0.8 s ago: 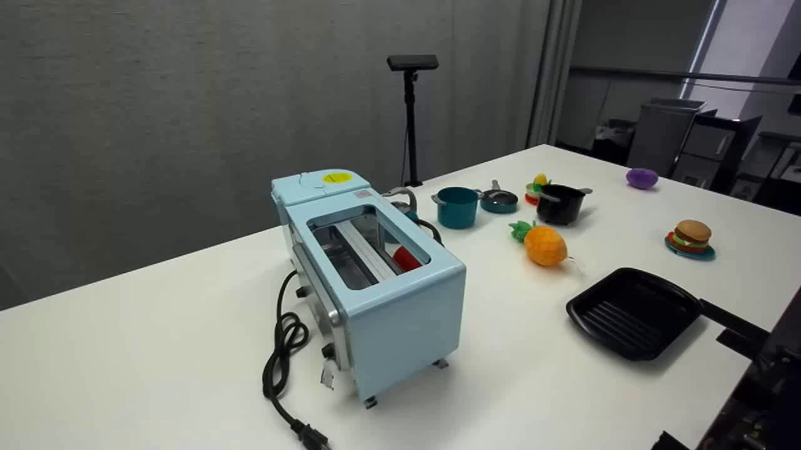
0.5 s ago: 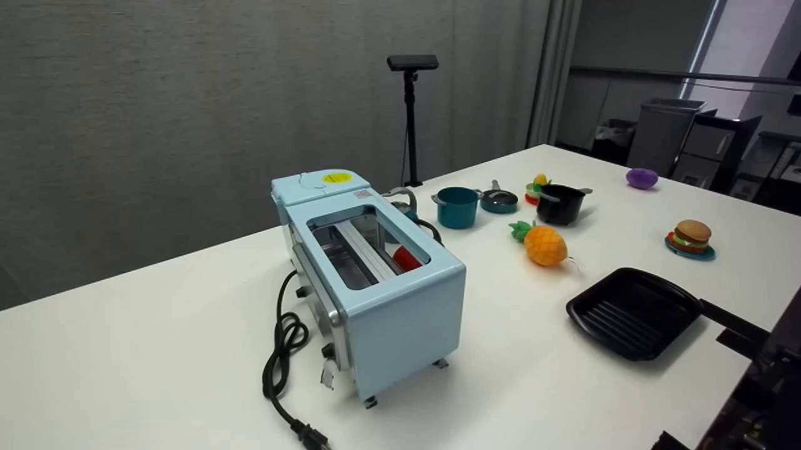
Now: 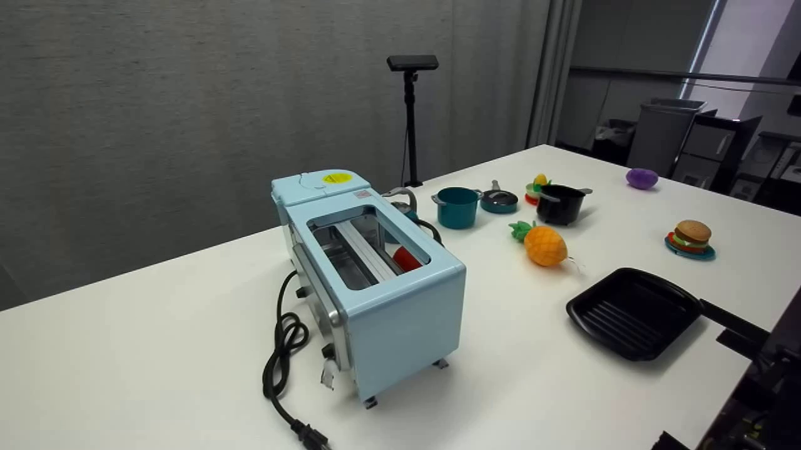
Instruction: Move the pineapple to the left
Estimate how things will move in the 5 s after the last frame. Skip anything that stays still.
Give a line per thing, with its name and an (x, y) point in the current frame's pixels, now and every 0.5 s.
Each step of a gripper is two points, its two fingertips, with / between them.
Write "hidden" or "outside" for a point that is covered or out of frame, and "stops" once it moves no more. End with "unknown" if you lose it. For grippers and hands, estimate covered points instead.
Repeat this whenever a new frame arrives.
gripper: outside outside outside outside outside/(799, 113) outside/(753, 119) (745, 126)/(694, 145) (707, 148)/(659, 167) (703, 147)/(655, 166) (702, 147)/(655, 165) (661, 161)/(617, 177)

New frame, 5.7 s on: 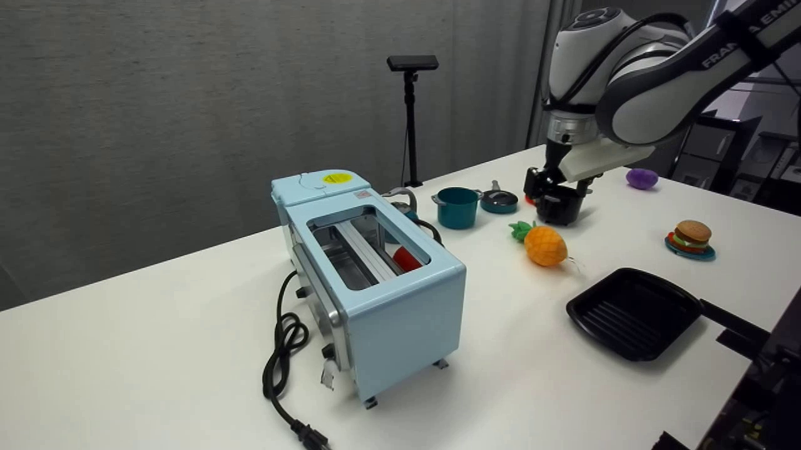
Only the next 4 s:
plush pineapple: (541, 244) (541, 244) (541, 245) (511, 234) (479, 225) (487, 244) (506, 252) stops
gripper: (579, 193)/(540, 206) (559, 216)/(523, 229) (554, 237)/(526, 246) (519, 229)/(508, 231) (479, 218)/(473, 220) (496, 243)/(492, 245) (514, 245)/(513, 249) (513, 244)/(516, 256) (502, 226)/(508, 251)

